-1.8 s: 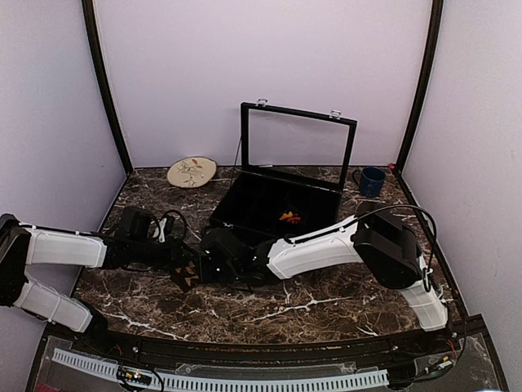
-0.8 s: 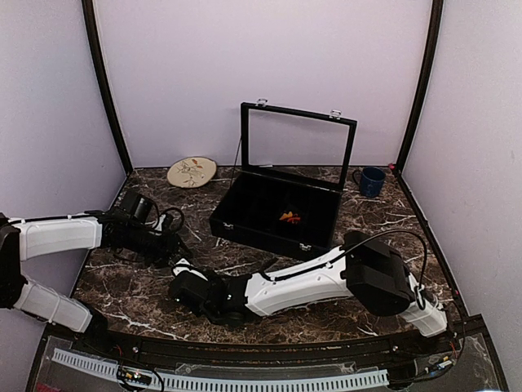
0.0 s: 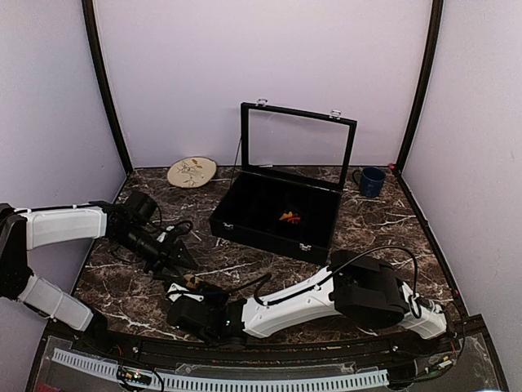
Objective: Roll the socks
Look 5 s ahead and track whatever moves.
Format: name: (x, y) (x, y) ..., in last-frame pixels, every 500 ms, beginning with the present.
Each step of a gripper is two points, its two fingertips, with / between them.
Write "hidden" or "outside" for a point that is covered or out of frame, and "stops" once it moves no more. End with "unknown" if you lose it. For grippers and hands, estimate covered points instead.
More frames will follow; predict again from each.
brown argyle sock: (192, 283) (195, 283) (193, 284) (193, 284) (194, 285) (196, 285) hidden hidden hidden (206, 280) (209, 275)
robot's left gripper: (183, 278)/(196, 267) (179, 293)/(193, 280) (182, 285)/(197, 272) (183, 285)/(198, 273) (185, 287)/(200, 275) (192, 282)/(200, 276) (200, 278)/(202, 277) (204, 278)/(205, 277) (206, 276)/(207, 275) (207, 274)/(208, 273) (208, 269)/(209, 269)
robot's right gripper: (200, 286)/(201, 284) (200, 286)/(201, 284) (199, 287)/(200, 286) (198, 288)/(199, 286) (198, 289)/(200, 287) (200, 290)/(201, 288) (200, 291)/(201, 289) (202, 291)/(210, 282) (206, 297)/(218, 284) (209, 288)/(225, 278) (213, 262)/(228, 261)

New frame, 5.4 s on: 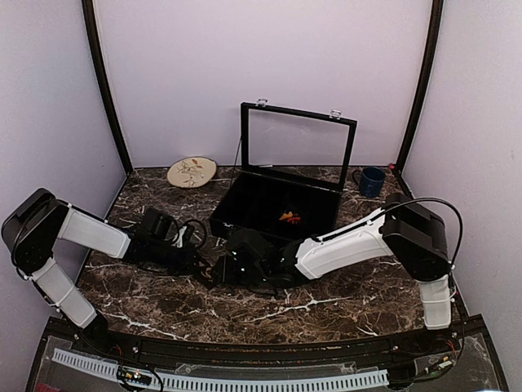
robot's left gripper: (206, 267)/(207, 266) (206, 266)/(207, 266) (205, 266)/(206, 265) (204, 265)/(205, 265) (205, 265)/(206, 264) (205, 265)/(206, 264) (196, 266)/(205, 261) (183, 275)/(196, 267) (182, 278)/(196, 267) (185, 281)/(198, 266) (187, 284)/(200, 267)
robot's right gripper: (212, 272)/(226, 274) (209, 269)/(222, 274) (212, 269)/(228, 277) (204, 262)/(220, 271) (206, 268)/(218, 276) (210, 273)/(215, 276) (207, 274)/(210, 274) (206, 279)/(209, 278) (207, 284)/(210, 282) (208, 284)/(210, 282) (204, 288)/(206, 286)

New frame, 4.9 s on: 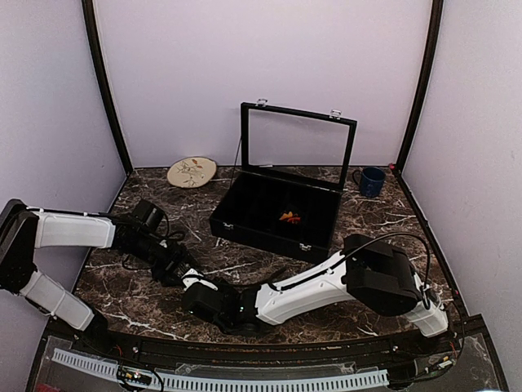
brown argyle sock: hidden hidden hidden (206, 281) (210, 277) hidden hidden hidden (214, 283) (216, 285) (217, 258)
robot's left gripper: (187, 283)/(200, 267) (192, 289)/(204, 273) (199, 287)/(205, 280) (207, 284)/(210, 280) (213, 286)/(216, 282) (218, 286)/(221, 282) (216, 286)/(219, 283) (215, 286)/(218, 282) (215, 286)/(218, 282) (214, 286)/(217, 282) (211, 273)/(215, 270)
robot's right gripper: (204, 288)/(206, 286) (203, 289)/(205, 286) (202, 291)/(204, 289) (207, 290)/(209, 288) (210, 300)/(222, 289) (215, 303)/(229, 291) (211, 290)/(227, 279) (216, 293)/(237, 281) (217, 289)/(239, 279) (224, 283)/(248, 274) (246, 271)/(273, 265)

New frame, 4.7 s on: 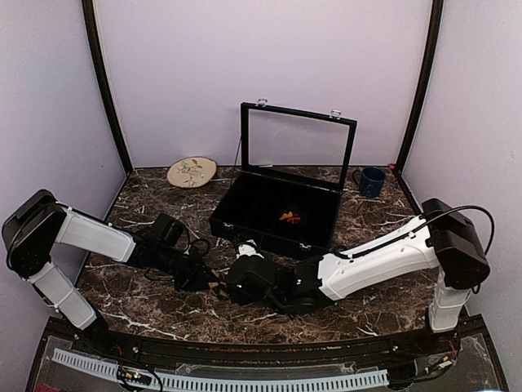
brown argyle sock: (218, 287) (217, 243) (236, 197) (253, 201) (257, 216) (259, 225) (261, 227) (263, 227) (263, 226) (260, 225) (256, 229)
robot's left gripper: (214, 284)/(217, 281) (214, 251)/(217, 248) (232, 185)/(236, 184) (254, 198)/(258, 197) (252, 214)/(257, 213) (254, 227)/(259, 225) (256, 230)/(260, 227) (259, 232)/(263, 229) (258, 235)/(267, 226) (256, 235)/(268, 223) (249, 240)/(263, 229)
robot's right gripper: (227, 279)/(252, 271) (259, 263)/(286, 258) (295, 234)/(323, 234) (315, 226)/(342, 226) (320, 231)/(346, 230) (321, 234)/(346, 233) (327, 238)/(351, 237) (327, 240)/(351, 239) stops

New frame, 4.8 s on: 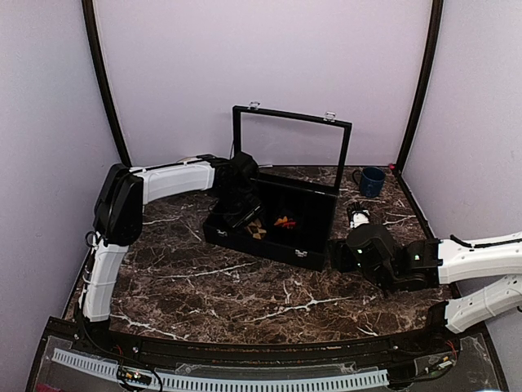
robot's left gripper: (251, 239)/(264, 228) (249, 238)/(262, 226) (247, 231)/(260, 219) (244, 231)/(258, 219) (243, 226)/(258, 215) (256, 212)/(257, 211) (257, 216)/(257, 215) (251, 226)/(251, 225) (246, 232)/(247, 232) (252, 231)/(254, 230) (262, 210)/(268, 207)
robot's right gripper: (329, 242)/(353, 239) (326, 245)/(350, 241) (324, 245)/(348, 241) (320, 243)/(344, 238) (316, 242)/(340, 236) (313, 240)/(337, 233) (313, 240)/(337, 234) (313, 241)/(337, 235) (313, 241)/(337, 234) (313, 241)/(337, 234) (309, 236)/(333, 228)

